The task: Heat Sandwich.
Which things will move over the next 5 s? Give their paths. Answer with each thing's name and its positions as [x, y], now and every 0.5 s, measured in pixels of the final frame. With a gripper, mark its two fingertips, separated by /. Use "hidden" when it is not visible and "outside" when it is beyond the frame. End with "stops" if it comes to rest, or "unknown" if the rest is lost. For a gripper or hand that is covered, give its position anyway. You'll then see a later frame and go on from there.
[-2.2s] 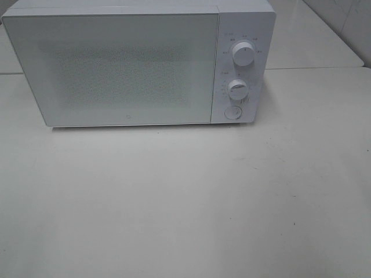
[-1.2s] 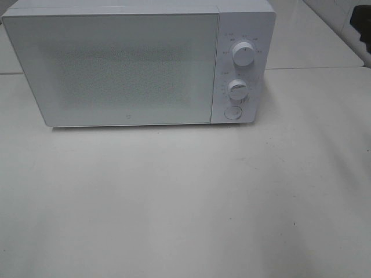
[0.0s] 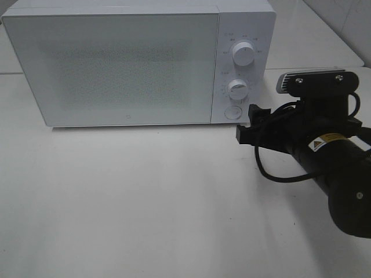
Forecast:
white microwave door: [119, 69] [119, 69] [119, 69] [119, 69] [119, 69] [119, 69] [119, 69] [119, 69] [119, 69] [119, 69] [115, 78]
black robot gripper: [250, 107]/[256, 107] [232, 114]/[238, 114] [238, 114]/[240, 112] [248, 117]/[247, 113] [255, 127]/[255, 122] [251, 135]/[251, 131] [239, 127]/[239, 123] [235, 121]/[235, 117] [232, 117]/[232, 113] [230, 115]/[230, 111] [230, 113]/[230, 110]

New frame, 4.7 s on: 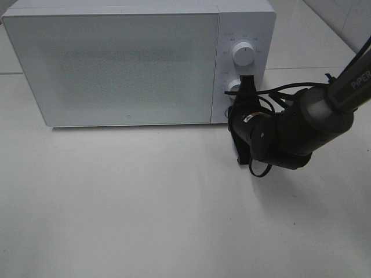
white microwave door: [119, 69] [113, 83] [104, 97] [81, 115] [72, 122] stops
black robot gripper: [231, 114]/[231, 110] [229, 113]/[229, 109] [227, 112]/[227, 109] [227, 112]/[227, 109] [224, 116]/[223, 112] [219, 122]/[217, 117] [214, 127]/[212, 123] [227, 138]/[224, 134] [231, 146]/[230, 141] [241, 152]/[242, 148] [246, 159]/[247, 155]

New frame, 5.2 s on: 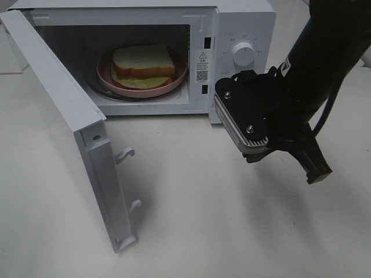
pink plate with sandwich: [142, 71] [142, 71] [142, 71] [142, 71] [142, 71] [142, 71] [142, 71] [142, 71] [140, 70] [133, 61] [125, 57]
black robot gripper: [248, 162]/[249, 158] [254, 166]/[249, 145] [247, 162]/[232, 118] [217, 136]/[205, 93] [186, 123]/[177, 81] [164, 117]/[159, 75] [154, 109]/[150, 70] [147, 104]/[145, 69] [141, 101]/[141, 81] [132, 96]/[133, 86] [128, 90]/[129, 83]

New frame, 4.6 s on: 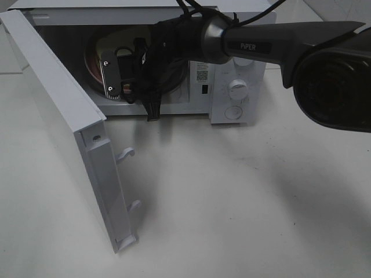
pink plate with sandwich: [131, 60] [124, 56] [118, 54] [121, 57] [126, 62] [129, 70] [134, 84] [155, 98] [193, 115] [239, 136] [293, 144]
black robot gripper: [130, 96]/[132, 87] [128, 89]/[129, 82] [126, 84]/[127, 77] [131, 87]/[132, 79] [139, 94]/[140, 86] [147, 106]/[149, 98] [160, 124]/[161, 117] [183, 144]/[185, 135] [220, 167]/[222, 159] [261, 196]/[264, 187] [302, 203]/[305, 192]

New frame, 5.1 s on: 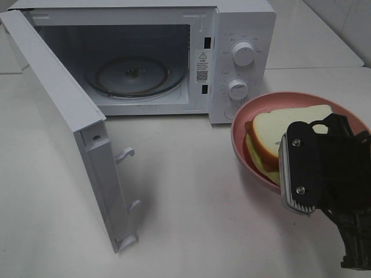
pink plate with sandwich: [304, 145] [326, 150] [349, 155] [370, 160] [370, 172] [370, 183] [370, 191] [370, 188] stops
black robot gripper: [310, 203]/[313, 192] [327, 198]/[330, 188] [344, 193]/[347, 183] [361, 188]/[364, 178] [351, 193]/[355, 183] [341, 198]/[345, 189] [320, 207]/[326, 199] [323, 198]/[330, 191] [322, 194]/[330, 187] [314, 195]/[334, 185] [313, 197]/[339, 181]

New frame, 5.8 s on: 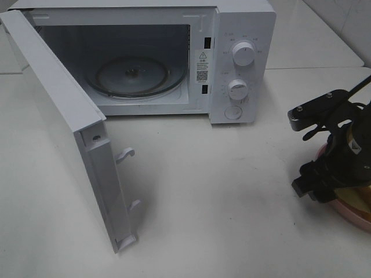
black robot gripper: [316, 199]/[346, 175] [327, 175]/[352, 153] [335, 156]/[356, 136] outside outside outside outside outside outside outside outside

